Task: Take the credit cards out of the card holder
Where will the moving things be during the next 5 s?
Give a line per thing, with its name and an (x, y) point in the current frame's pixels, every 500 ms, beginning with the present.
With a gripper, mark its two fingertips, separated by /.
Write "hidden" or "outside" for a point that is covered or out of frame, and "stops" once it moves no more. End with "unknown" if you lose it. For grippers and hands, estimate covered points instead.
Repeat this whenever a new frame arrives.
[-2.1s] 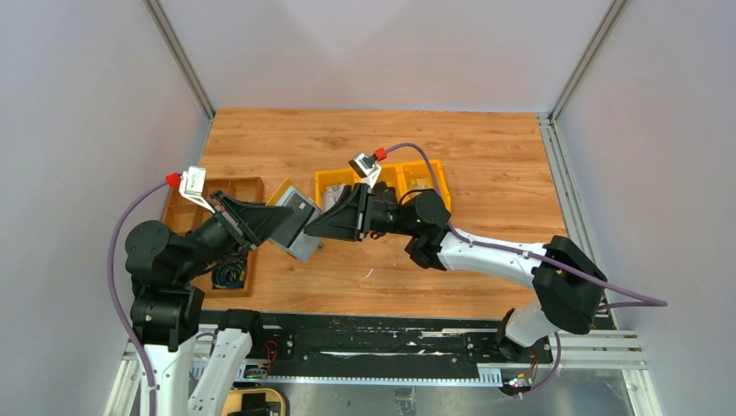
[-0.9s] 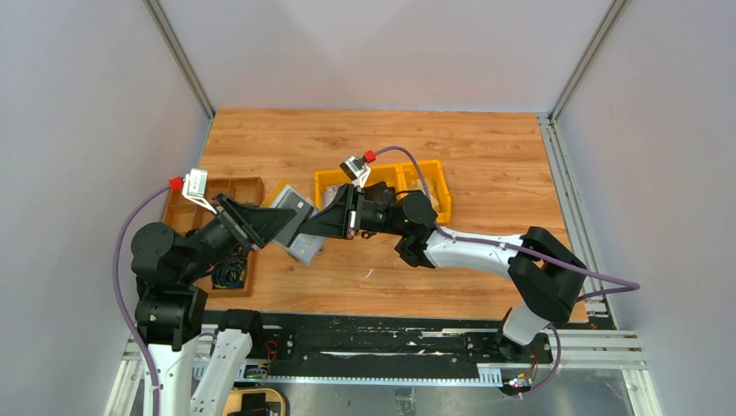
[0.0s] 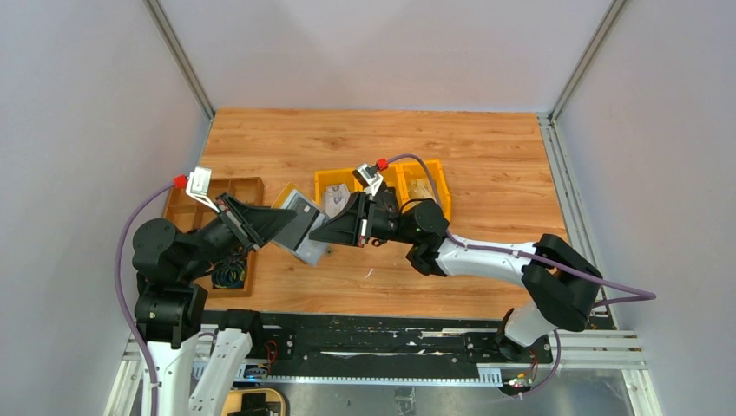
black credit card: (297, 224) (293, 220) (291, 218) (291, 216) (287, 217) (296, 229) (303, 233) (306, 233) (302, 229) (304, 229) (339, 211)
silver credit card: (314, 244) (310, 238) (307, 239) (307, 237) (308, 233) (315, 248) (317, 252) (317, 250) (316, 244) (315, 242) (301, 236)
robot's left gripper: (292, 210)/(293, 210) (289, 206)/(290, 206) (288, 205)/(290, 205) (288, 204)/(289, 204) (283, 205)/(284, 205) (293, 218)/(301, 220) (303, 222)/(304, 223) (301, 220)/(302, 220) (298, 215)/(299, 215) (295, 212)/(297, 212) (280, 203)/(282, 203)
robot's right gripper: (310, 236)/(310, 236) (310, 234)/(306, 234) (300, 228)/(296, 229) (299, 225)/(297, 225) (296, 222)/(296, 222) (304, 236)/(304, 236) (312, 244)/(312, 244) (316, 243)/(316, 243) (310, 234)/(306, 234) (309, 231)/(309, 231) (332, 227)/(332, 227)

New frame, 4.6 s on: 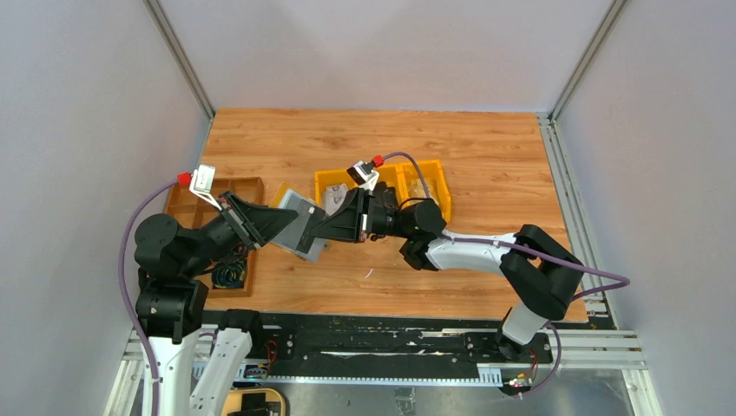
yellow and grey card holder: (299, 224) (286, 220) (278, 218) (288, 226) (297, 237) (305, 250) (310, 261) (312, 260) (314, 249) (313, 251) (315, 263)
black credit card: (305, 229) (344, 209) (377, 193) (379, 199) (379, 201) hidden hidden hidden hidden hidden hidden
silver credit card: (315, 241) (299, 235) (287, 231) (297, 237) (307, 248) (314, 264) (319, 278) (321, 280) (321, 271) (315, 273) (313, 282)
robot's left gripper: (295, 211)/(296, 211) (277, 202)/(280, 202) (276, 208)/(279, 209) (284, 214)/(287, 216) (293, 226)/(295, 228) (302, 237)/(304, 240) (309, 251)/(309, 253) (308, 250)/(310, 258) (297, 243)/(306, 258) (302, 243)/(303, 243) (306, 258)/(307, 259)
robot's right gripper: (311, 232)/(311, 232) (337, 225)/(337, 225) (383, 188)/(383, 188) (389, 201)/(389, 201) (379, 203)/(386, 202) (356, 193)/(365, 174) (323, 268)/(318, 246) (315, 269)/(315, 268) (323, 251)/(323, 250) (320, 256)/(318, 246) (317, 264)/(316, 260)

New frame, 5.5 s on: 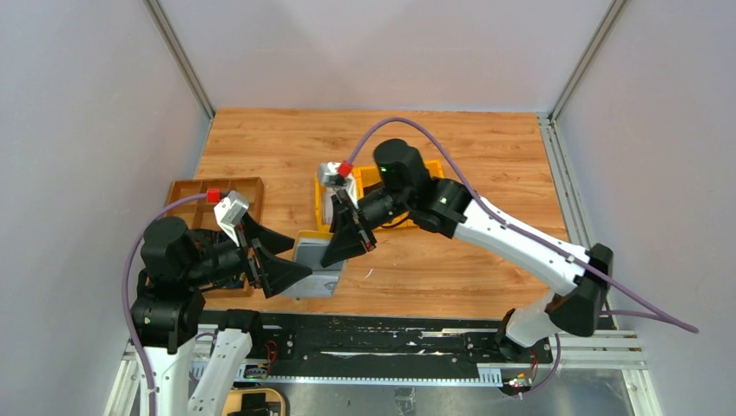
yellow and grey card holder: (317, 264) (307, 233) (310, 229) (313, 227) (310, 227) (307, 226) (306, 233) (297, 225) (293, 222) (297, 227) (307, 233)
silver credit card: (313, 285) (299, 251) (300, 247) (302, 244) (298, 242) (293, 238) (291, 245) (284, 235) (281, 232) (285, 237) (292, 240)
robot's left gripper: (298, 244)/(311, 268) (302, 242)/(308, 263) (303, 245)/(305, 250) (305, 245)/(307, 248) (301, 245)/(307, 255) (302, 247)/(309, 262) (303, 247)/(305, 250) (290, 236)/(294, 239) (290, 236)/(294, 238) (297, 240)/(300, 243) (301, 244)/(304, 246)
robot's right gripper: (321, 262)/(320, 261) (322, 231)/(321, 229) (324, 224)/(323, 223) (324, 234)/(321, 221) (322, 242)/(322, 241) (321, 236)/(320, 235) (321, 242)/(320, 240) (339, 213)/(343, 198) (303, 251)/(304, 237) (298, 243)/(299, 236) (314, 226)/(317, 212)

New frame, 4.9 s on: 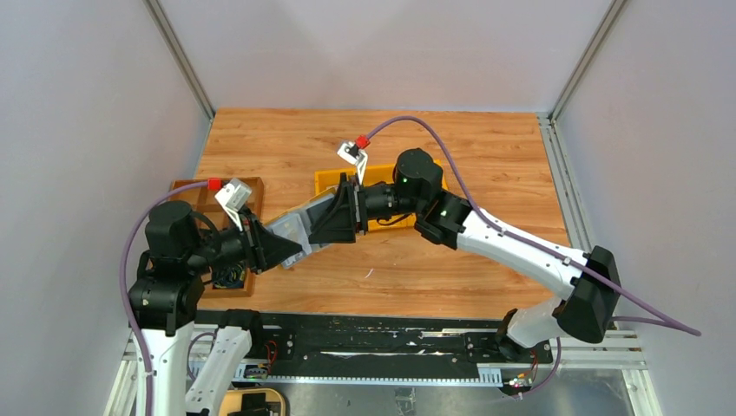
yellow and grey card holder: (301, 229) (314, 241) (315, 245) (314, 248) (316, 249) (311, 241) (309, 237) (307, 240) (309, 247) stops
silver credit card: (289, 239) (296, 244) (296, 248) (297, 251) (300, 252) (298, 245) (298, 242) (296, 246) (297, 253) stops
robot's left gripper: (299, 243)/(302, 246) (305, 252)/(307, 255) (304, 253)/(306, 256) (301, 256)/(307, 267) (304, 258)/(306, 261) (300, 247)/(303, 250) (301, 244)/(303, 247) (300, 247)/(303, 250) (306, 253)/(310, 264) (308, 257)/(309, 261) (307, 252)/(308, 255)
robot's right gripper: (309, 237)/(310, 228) (314, 218)/(316, 190) (313, 237)/(312, 235) (316, 242)/(315, 240) (321, 244)/(317, 237) (335, 209)/(333, 197) (314, 246)/(316, 238) (309, 243)/(309, 241) (310, 250)/(310, 250) (320, 251)/(320, 251) (326, 252)/(324, 248)

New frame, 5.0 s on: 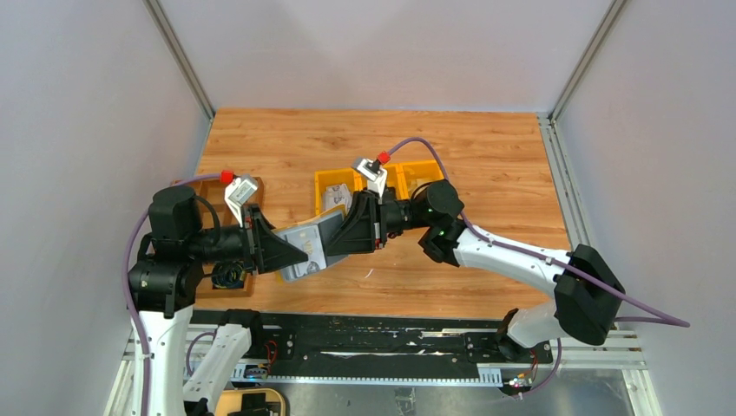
yellow and grey card holder: (313, 244) (310, 248) (308, 253) (315, 254) (314, 251) (312, 249) (310, 245) (303, 237) (301, 235) (304, 241) (307, 247)
silver credit card: (302, 252) (300, 255) (298, 257) (310, 260) (311, 258) (309, 255) (321, 247) (339, 240) (358, 202) (351, 200) (342, 205)
robot's left gripper: (307, 253)/(308, 255) (305, 252)/(307, 255) (304, 252)/(307, 258) (305, 254)/(306, 257) (304, 252)/(306, 255) (302, 249)/(304, 252) (303, 247)/(305, 250) (298, 240)/(301, 243) (291, 234)/(295, 237) (296, 250)/(299, 253) (295, 248)/(298, 252)
robot's right gripper: (326, 251)/(324, 249) (317, 249)/(314, 246) (311, 251)/(311, 251) (326, 253)/(326, 253) (329, 256)/(325, 252) (319, 251)/(319, 251) (330, 241)/(330, 241) (347, 234)/(347, 234) (372, 196)/(372, 196) (338, 193)/(338, 193) (328, 195)/(338, 195)

